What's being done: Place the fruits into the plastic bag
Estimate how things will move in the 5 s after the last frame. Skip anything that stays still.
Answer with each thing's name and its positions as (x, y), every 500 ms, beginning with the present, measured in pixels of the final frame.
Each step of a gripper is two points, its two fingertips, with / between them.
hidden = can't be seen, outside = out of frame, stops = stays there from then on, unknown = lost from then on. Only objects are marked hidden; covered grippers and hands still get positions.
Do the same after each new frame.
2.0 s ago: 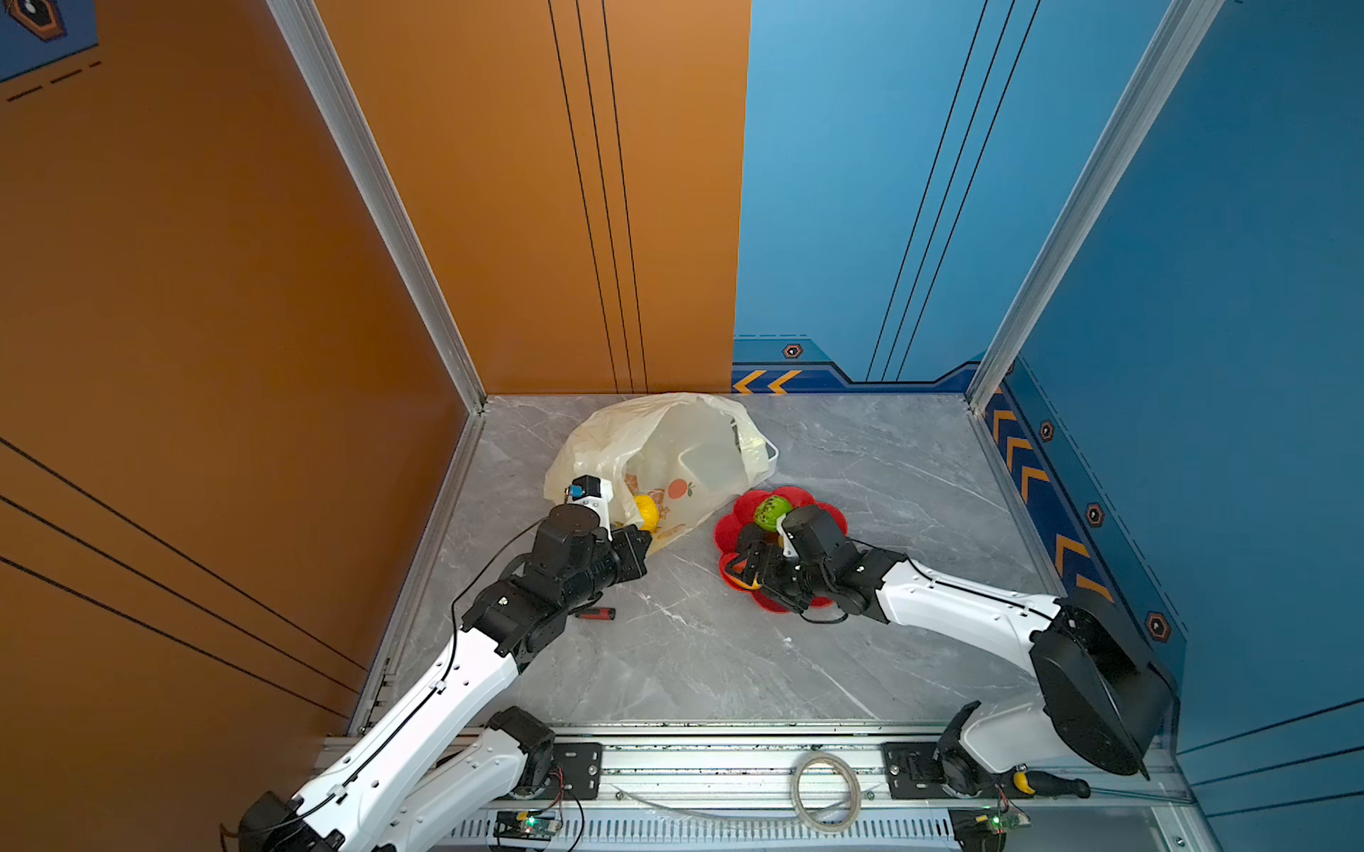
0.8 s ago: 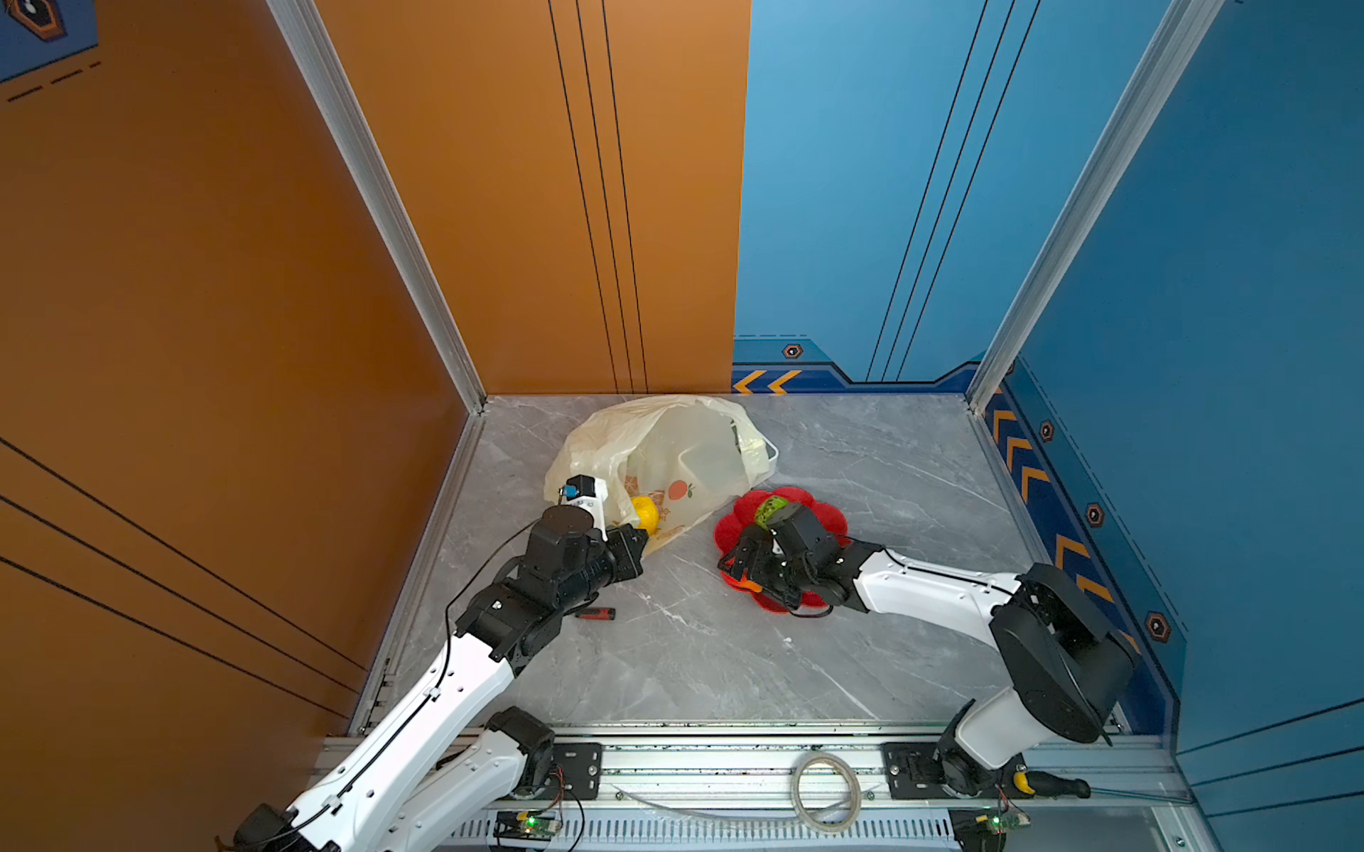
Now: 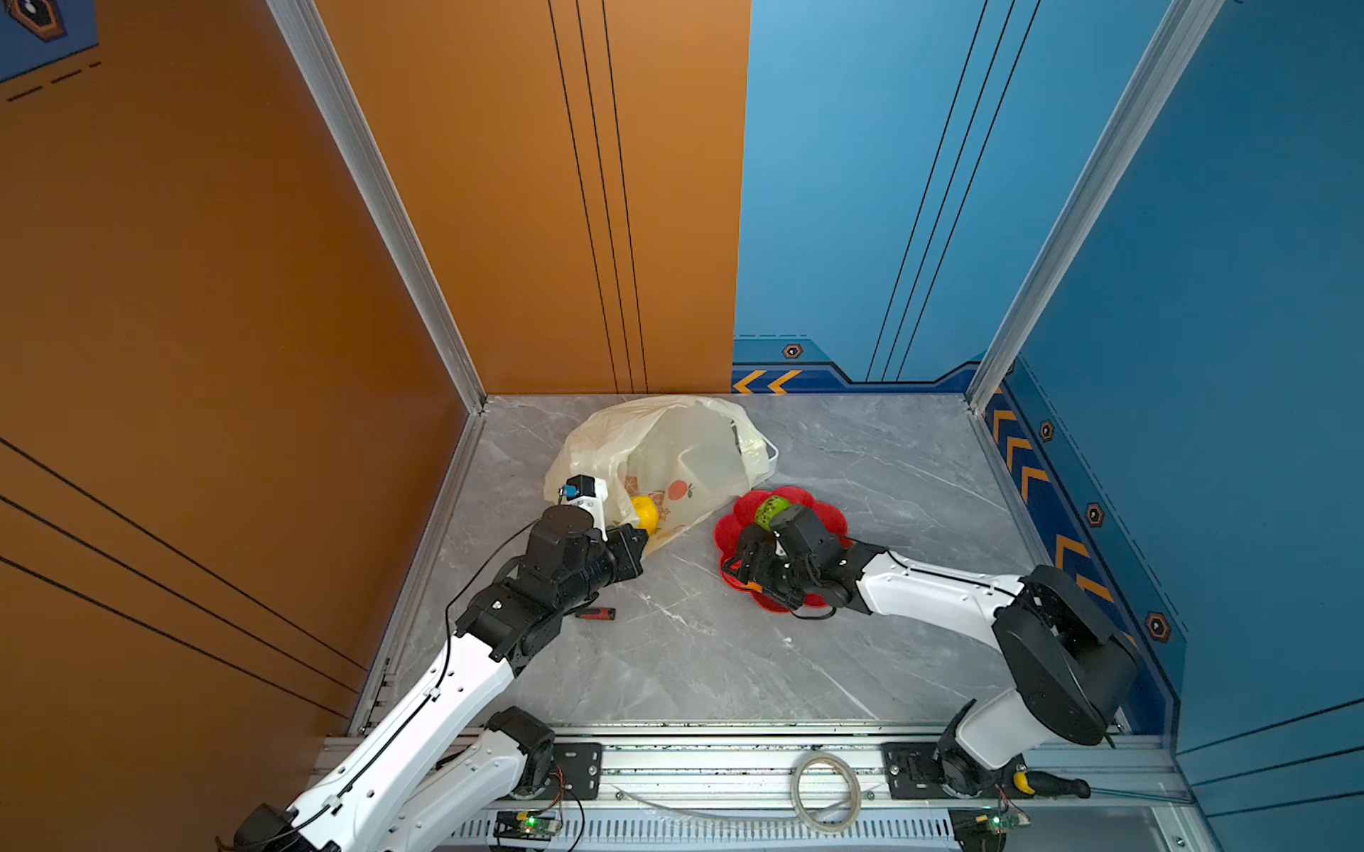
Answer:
small red-orange fruit: (746, 575) (752, 550) (716, 507) (694, 506) (672, 504) (650, 503) hidden hidden hidden hidden hidden
robot's right gripper: (729, 569)/(760, 587) (743, 547)/(771, 565) (707, 505)/(737, 520) (658, 493)/(690, 504) (638, 498)/(669, 509) (625, 492)/(658, 507) (619, 481)/(655, 500) (634, 486)/(671, 503) (688, 484)/(732, 487) (813, 493)/(863, 505) (807, 528)/(858, 537)

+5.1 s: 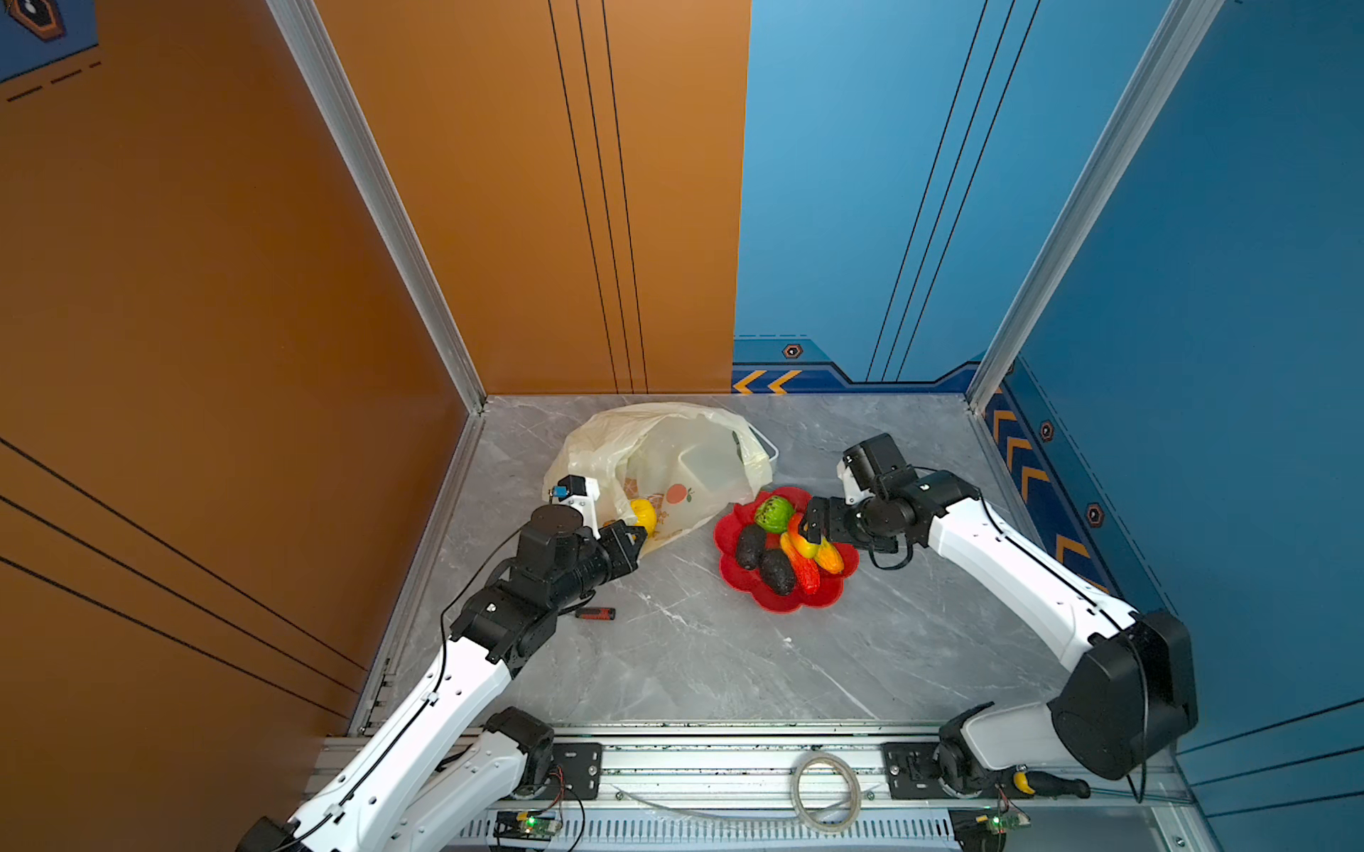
red-yellow mango: (804, 537) (804, 537) (804, 537) (804, 537) (804, 537) (807, 524) (771, 512) (703, 504) (661, 503) (658, 513) (662, 519)
robot's right gripper: (802, 530)/(854, 537) (786, 530)/(832, 531) (786, 534)/(825, 533) (786, 533)/(819, 533) (789, 534)/(813, 533) (791, 517)/(816, 518) (775, 513)/(795, 521) (685, 492)/(700, 503) (646, 490)/(664, 499) (645, 498)/(665, 509) (644, 493)/(674, 509)

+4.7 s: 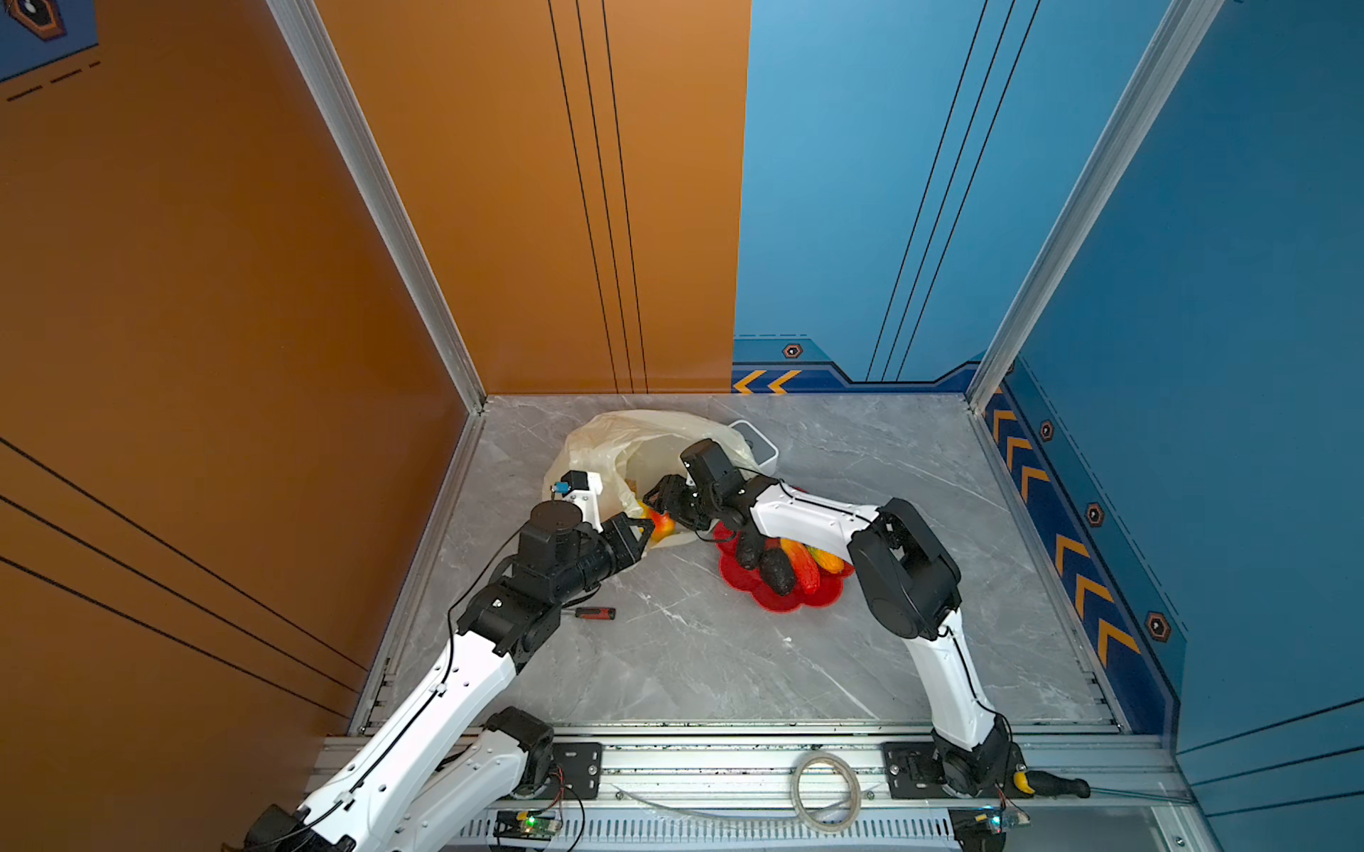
robot's right gripper: (647, 499)/(669, 511) (643, 482)/(677, 500) (639, 459)/(681, 474) (658, 479)/(705, 484) (808, 477)/(861, 486) (828, 518)/(875, 532) (800, 507)/(836, 521) (778, 504)/(812, 516) (764, 507)/(799, 518) stops

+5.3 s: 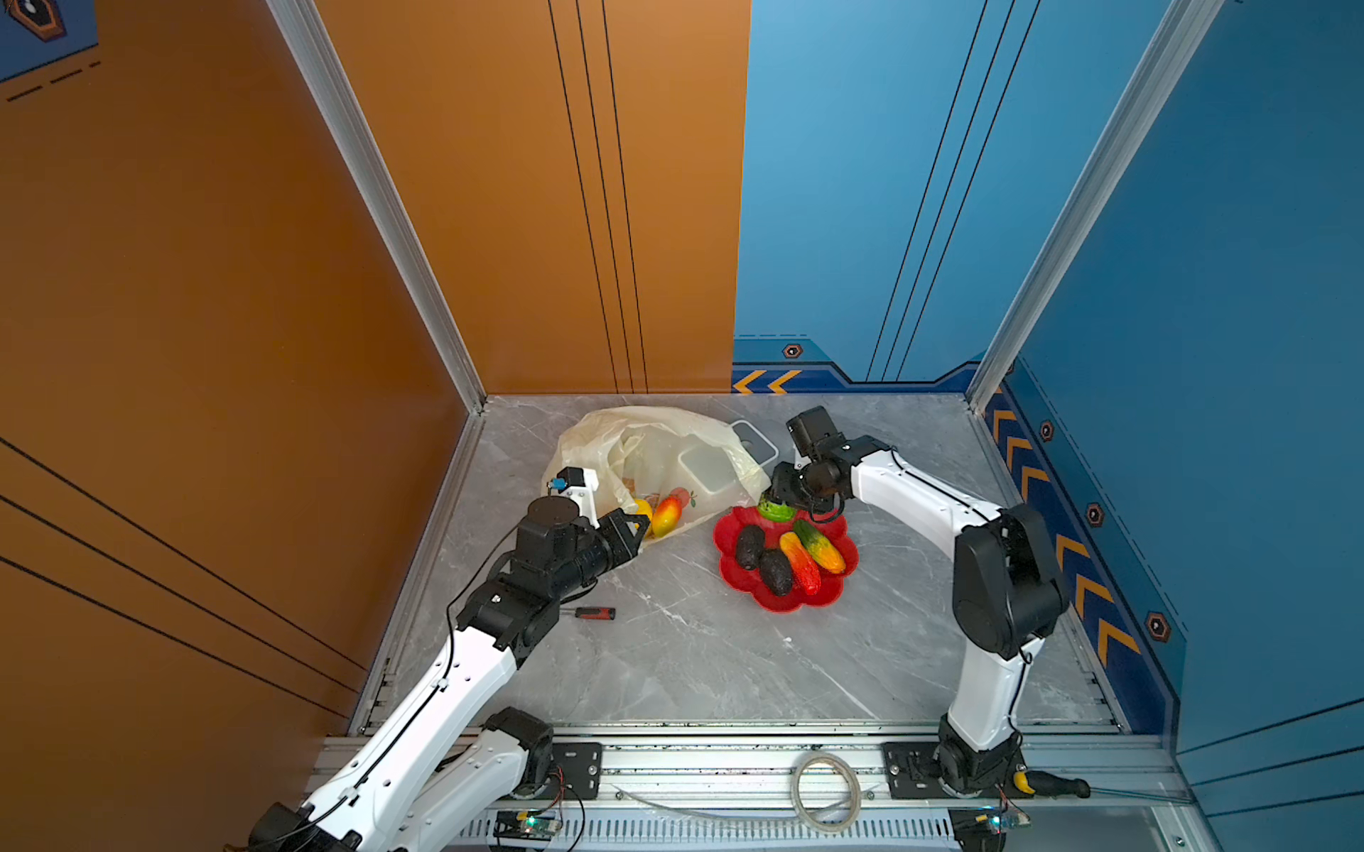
round green fruit: (778, 503) (814, 518) (780, 507) (678, 492) (646, 494) (641, 490) (638, 485) stops
robot's right gripper: (770, 495)/(795, 501) (808, 506)/(833, 514) (778, 496)/(800, 503) (677, 482)/(700, 485) (641, 484)/(665, 483) (627, 495)/(650, 495) (615, 499)/(648, 501) (608, 487)/(645, 491) (627, 465)/(667, 469) (702, 407)/(746, 410) (744, 443)/(792, 443)

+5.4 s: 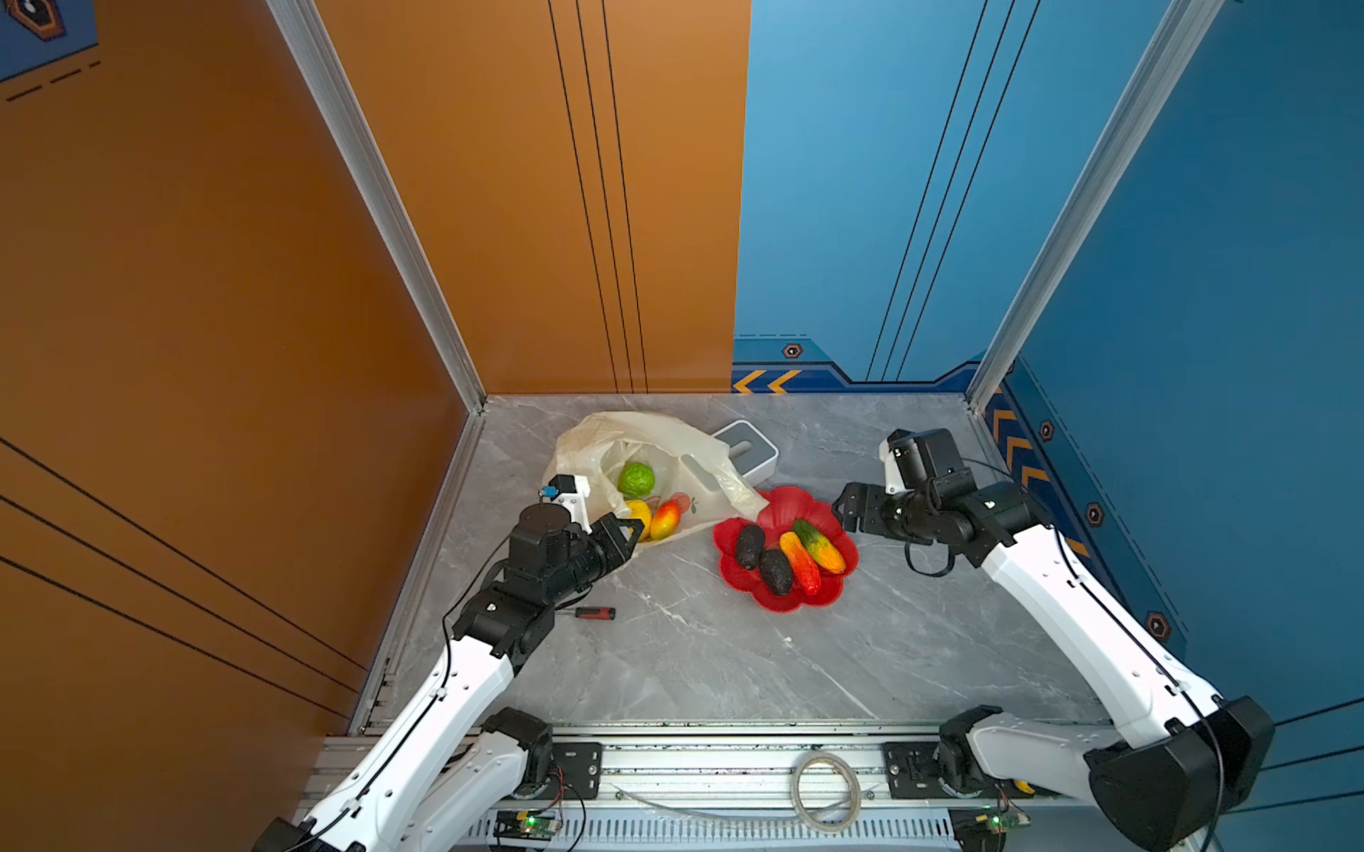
green-orange papaya: (818, 545) (818, 545) (818, 545) (818, 545) (818, 545) (817, 545) (816, 545) (816, 547) (818, 546) (821, 523) (767, 525)
robot's right gripper: (836, 509)/(885, 518) (814, 550)/(852, 551) (808, 544)/(840, 542) (808, 546)/(838, 543) (809, 547)/(832, 544) (813, 538)/(828, 536) (810, 532)/(838, 529) (806, 545)/(834, 541) (810, 545)/(828, 542) (814, 517)/(832, 516) (771, 515)/(786, 518)

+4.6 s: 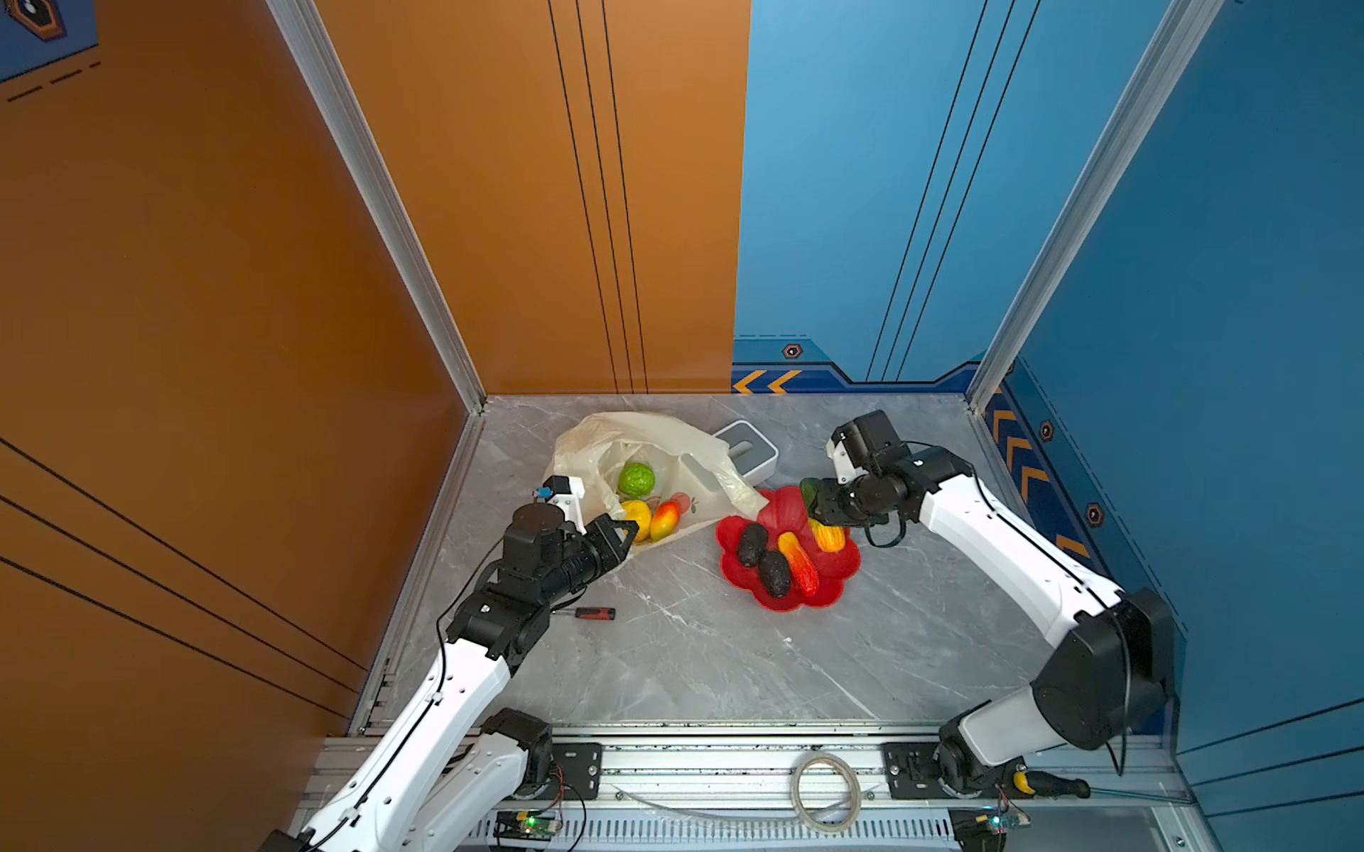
green-orange papaya: (823, 515) (746, 528) (672, 519) (661, 483) stops
robot's right gripper: (814, 513)/(832, 514) (742, 525)/(755, 528) (664, 520)/(678, 525) (658, 474)/(670, 484) (667, 464)/(678, 475) (669, 468)/(684, 484) (646, 444)/(672, 465) (648, 443)/(679, 458) (767, 481)/(807, 487) (802, 548)/(846, 545) (797, 568)/(836, 561)

